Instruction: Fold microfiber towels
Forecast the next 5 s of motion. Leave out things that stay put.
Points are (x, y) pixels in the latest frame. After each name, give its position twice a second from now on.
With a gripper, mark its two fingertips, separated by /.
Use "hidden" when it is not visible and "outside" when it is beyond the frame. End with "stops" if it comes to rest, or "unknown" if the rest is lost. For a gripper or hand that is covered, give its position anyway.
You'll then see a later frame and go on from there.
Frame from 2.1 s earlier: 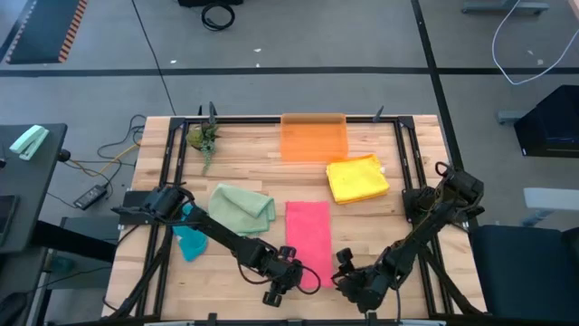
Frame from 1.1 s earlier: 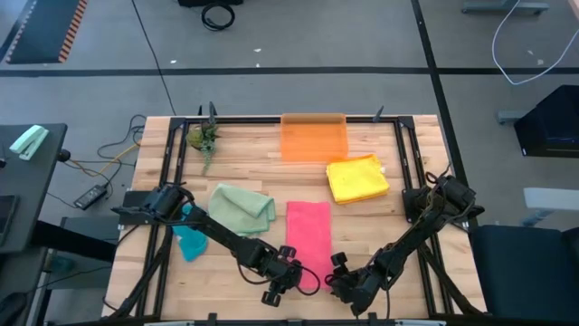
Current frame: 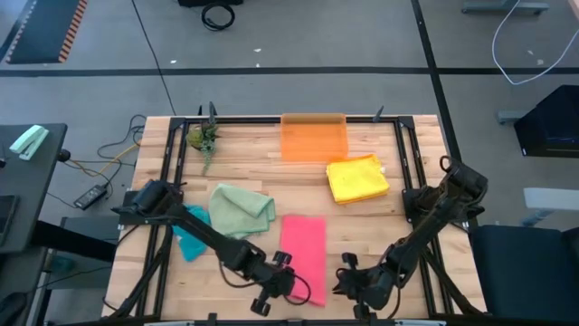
pink microfiber towel: (302, 260) (298, 268) (299, 268) (299, 268) (299, 267) (299, 267) (300, 268) (300, 265) (299, 256) (298, 247) (298, 247)
robot's left gripper: (284, 294)/(284, 294) (286, 292)/(285, 293) (285, 289)/(285, 289) (284, 287)/(284, 288) (285, 285)/(285, 286) (285, 285)/(285, 286) (281, 295)/(280, 296) (284, 276)/(283, 277) (286, 234)/(286, 235) (283, 231)/(283, 235) (277, 217)/(278, 225)
robot's right gripper: (335, 297)/(334, 294) (331, 316)/(327, 309) (321, 323)/(316, 308) (319, 320)/(316, 305) (314, 320)/(312, 306) (313, 314)/(313, 309) (321, 311)/(321, 311) (321, 271)/(321, 271) (322, 242)/(322, 241) (316, 237)/(317, 230) (316, 239)/(318, 226)

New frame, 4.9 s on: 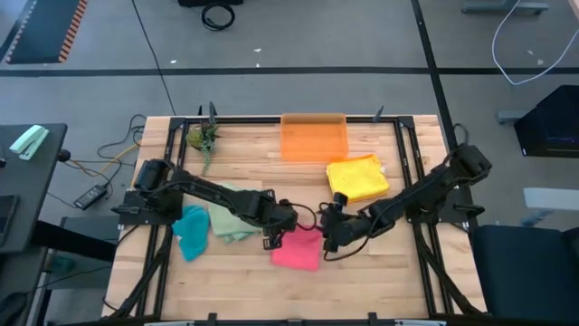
pink microfiber towel: (298, 247) (298, 247) (299, 244) (302, 247) (303, 248) (301, 253) (299, 261) (300, 265) stops
robot's left gripper: (276, 217)/(277, 225) (288, 237)/(287, 241) (284, 260)/(284, 260) (305, 283)/(305, 284) (295, 259)/(295, 260) (290, 267)/(290, 267) (298, 262)/(298, 263) (288, 254)/(288, 255) (289, 263)/(289, 263) (298, 287)/(298, 287) (299, 296)/(298, 297)
robot's right gripper: (314, 228)/(317, 215) (308, 265)/(308, 265) (308, 267)/(308, 267) (329, 257)/(329, 257) (311, 267)/(311, 267) (314, 270)/(314, 270) (322, 280)/(322, 280) (312, 283)/(312, 283) (329, 271)/(329, 271) (322, 276)/(322, 276) (317, 275)/(317, 275)

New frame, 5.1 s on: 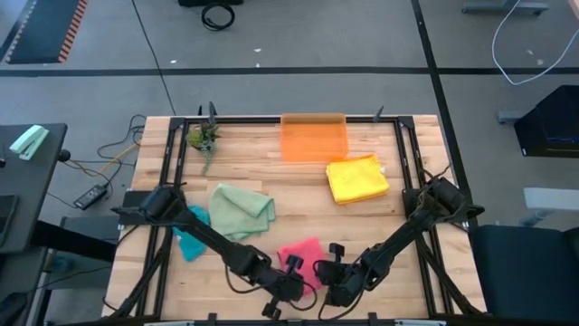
robot's left gripper: (303, 292)/(303, 292) (297, 281)/(297, 282) (299, 277)/(299, 278) (285, 259)/(285, 260) (285, 263)/(285, 263) (286, 266)/(286, 267) (287, 275)/(287, 276) (300, 235)/(299, 241) (299, 233)/(297, 245) (297, 239)/(296, 249) (294, 245)/(293, 249)
robot's right gripper: (317, 275)/(317, 275) (311, 261)/(311, 261) (309, 270)/(309, 270) (296, 289)/(296, 289) (301, 291)/(301, 291) (307, 288)/(307, 288) (311, 284)/(311, 284) (328, 262)/(331, 254) (325, 263)/(330, 253) (323, 267)/(328, 257) (324, 271)/(329, 263)

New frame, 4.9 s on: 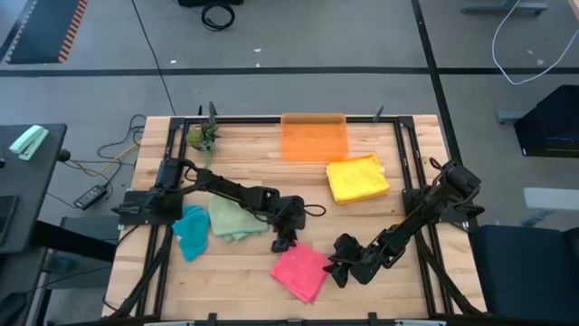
pink microfiber towel: (301, 272) (301, 273) (304, 277) (317, 272) (340, 244) (357, 197) (363, 165) (354, 163) (346, 146) (347, 152) (348, 134)
robot's left gripper: (294, 244)/(293, 249) (293, 247)/(293, 247) (293, 251)/(293, 251) (305, 257)/(305, 258) (336, 237)/(336, 238) (336, 172)/(336, 172) (340, 148)/(340, 148) (337, 151)/(337, 151) (336, 133)/(336, 134) (338, 146)/(338, 146) (335, 128)/(335, 128)
robot's right gripper: (324, 271)/(329, 262) (326, 268)/(328, 262) (329, 265)/(329, 265) (341, 268)/(341, 268) (365, 243)/(365, 243) (388, 170)/(388, 169) (393, 155)/(393, 155) (373, 170)/(373, 169) (371, 134)/(371, 134) (373, 139)/(373, 138) (368, 117)/(368, 117)

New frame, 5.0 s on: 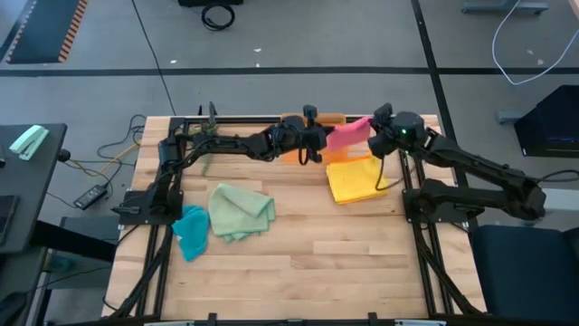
pink microfiber towel: (348, 134) (349, 145) (352, 159) (355, 171) (356, 176) (358, 176) stops
robot's left gripper: (335, 128)/(335, 128) (338, 161)/(338, 161) (340, 178)/(340, 179) (341, 194)/(341, 195) (340, 193)/(340, 194) (342, 181)/(343, 192) (337, 178)/(337, 180) (336, 179)/(336, 179) (333, 170)/(333, 170) (337, 170)/(338, 170) (331, 175)/(336, 178)
robot's right gripper: (368, 117)/(368, 117) (377, 150)/(377, 150) (382, 164)/(382, 164) (384, 179)/(384, 179) (383, 182)/(382, 181) (389, 186)/(387, 177) (361, 178)/(361, 176) (351, 185)/(351, 185) (350, 192)/(350, 192) (350, 191)/(351, 191) (355, 185)/(355, 185)

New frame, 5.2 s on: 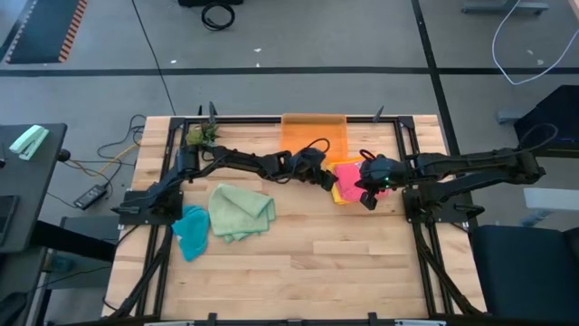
robot's left gripper: (331, 176)/(338, 180) (333, 176)/(342, 180) (334, 169)/(343, 171) (333, 171)/(342, 174) (336, 174)/(344, 177) (339, 172)/(344, 175) (342, 168)/(342, 168) (339, 167)/(341, 170) (339, 167)/(344, 176) (342, 184)/(345, 191) (342, 187)/(345, 193)
robot's right gripper: (356, 185)/(356, 185) (356, 185)/(356, 185) (356, 185)/(356, 185) (356, 185)/(356, 185) (356, 185)/(356, 185) (356, 185)/(357, 185) (357, 185)/(357, 185) (366, 192)/(366, 192) (373, 194)/(373, 194) (376, 191)/(376, 191) (376, 190)/(377, 190)

